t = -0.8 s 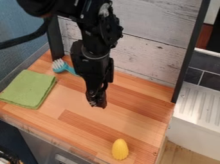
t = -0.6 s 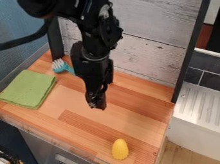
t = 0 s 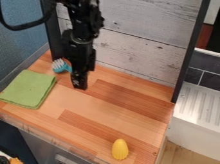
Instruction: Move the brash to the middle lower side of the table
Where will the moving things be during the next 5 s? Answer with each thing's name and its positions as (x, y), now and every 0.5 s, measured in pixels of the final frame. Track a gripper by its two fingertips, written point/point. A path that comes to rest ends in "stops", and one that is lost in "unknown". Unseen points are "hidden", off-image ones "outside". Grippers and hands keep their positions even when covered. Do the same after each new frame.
teal brush with white bristles: (68, 69) (68, 69) (68, 69) (65, 71) (64, 71) (62, 68) (62, 55) (65, 61) (63, 88) (67, 107) (72, 120)
black robot gripper: (83, 89)/(87, 77) (74, 81)/(78, 69) (67, 79)/(72, 67) (65, 79)/(70, 68) (65, 78)/(69, 70) (65, 73)/(67, 69) (64, 61)/(66, 56) (69, 67)/(71, 62) (66, 95)/(68, 89) (70, 115)/(72, 109) (75, 127)/(77, 120)

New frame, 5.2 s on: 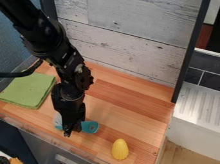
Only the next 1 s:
black robot gripper: (77, 131)/(79, 125) (73, 137)/(79, 121) (71, 121)/(77, 103)

